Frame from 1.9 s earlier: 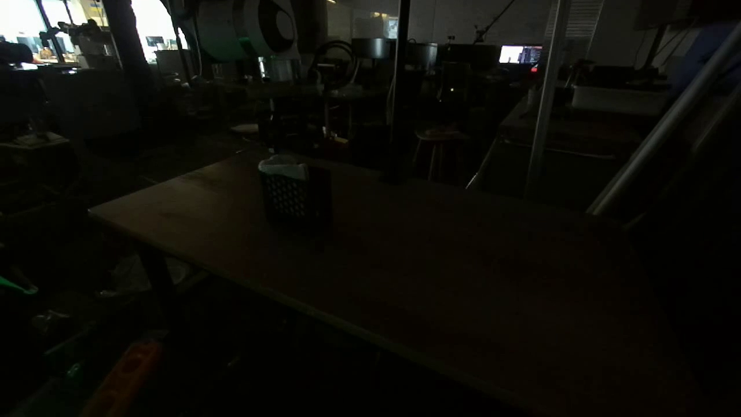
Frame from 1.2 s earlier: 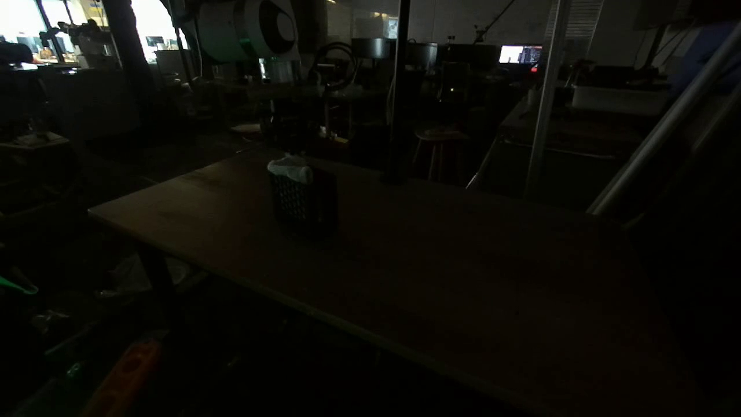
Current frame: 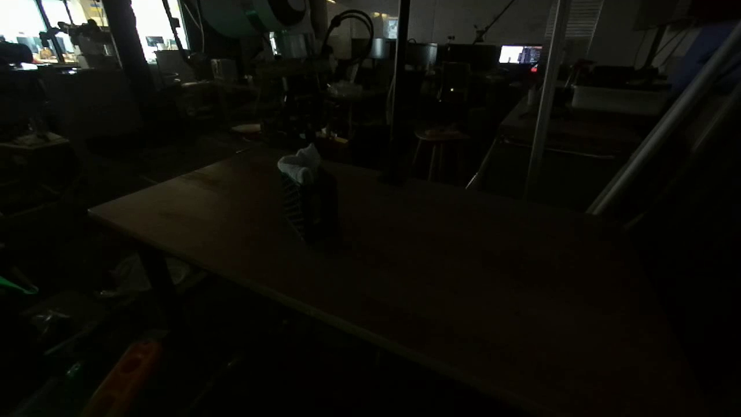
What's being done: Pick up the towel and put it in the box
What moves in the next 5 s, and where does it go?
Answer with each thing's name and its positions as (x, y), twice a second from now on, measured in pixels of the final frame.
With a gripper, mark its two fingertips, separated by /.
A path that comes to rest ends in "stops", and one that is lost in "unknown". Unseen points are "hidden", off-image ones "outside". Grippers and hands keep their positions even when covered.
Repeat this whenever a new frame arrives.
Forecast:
white towel: (301, 180) (294, 186) (286, 195) (278, 203) (271, 205) stops
black perforated box: (309, 204) (304, 201) (293, 200) (281, 204) (275, 203) stops
gripper: (318, 147)/(312, 148) (302, 162)/(296, 162) (289, 177)/(284, 177) (278, 193)/(272, 192) (271, 201)/(266, 200) (278, 195)/(267, 193) (299, 163)/(271, 161) (290, 150)/(279, 150) (282, 151)/(277, 151) (280, 158)/(274, 158) (278, 169)/(273, 169)

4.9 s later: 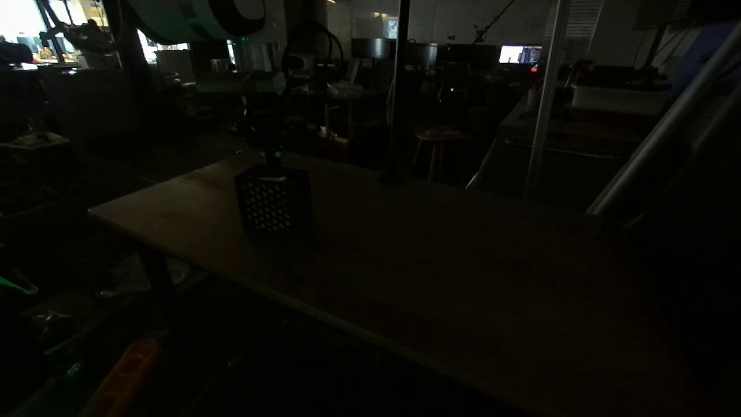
gripper: (278, 167)/(273, 167) (277, 180)/(272, 179) (273, 195)/(269, 194) (274, 202)/(269, 201) (272, 204)/(267, 203) (264, 207)/(259, 205) (262, 205)/(257, 204) (261, 189)/(256, 188) (256, 179)/(251, 178) stops

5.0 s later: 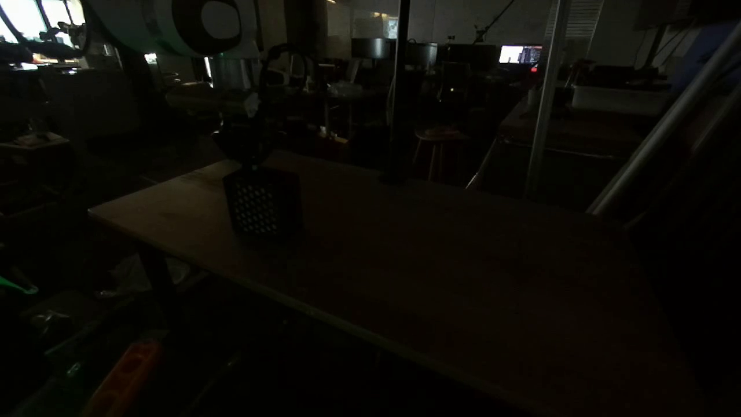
gripper: (254, 179)/(249, 178) (254, 181)/(249, 180) (253, 184)/(248, 183) (251, 190)/(246, 189) (251, 199)/(246, 198) (251, 205)/(246, 203) (247, 208)/(243, 206) (246, 207)/(242, 205) (251, 200)/(246, 198) (256, 179)/(251, 179) (273, 163)/(268, 163)

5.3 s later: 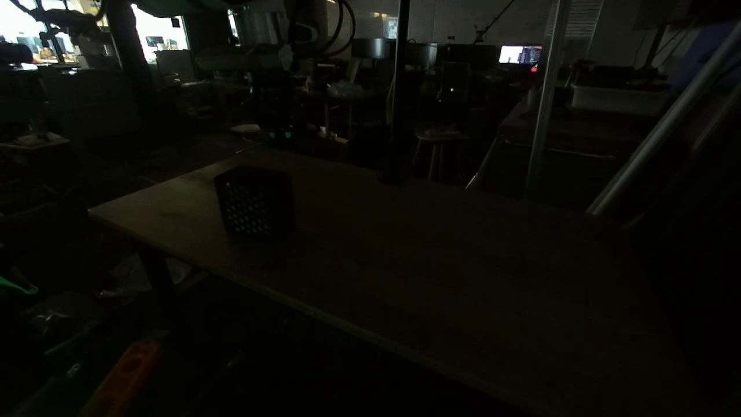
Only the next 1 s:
gripper: (289, 148)/(284, 148) (299, 134)/(292, 134) (303, 136)/(287, 137)

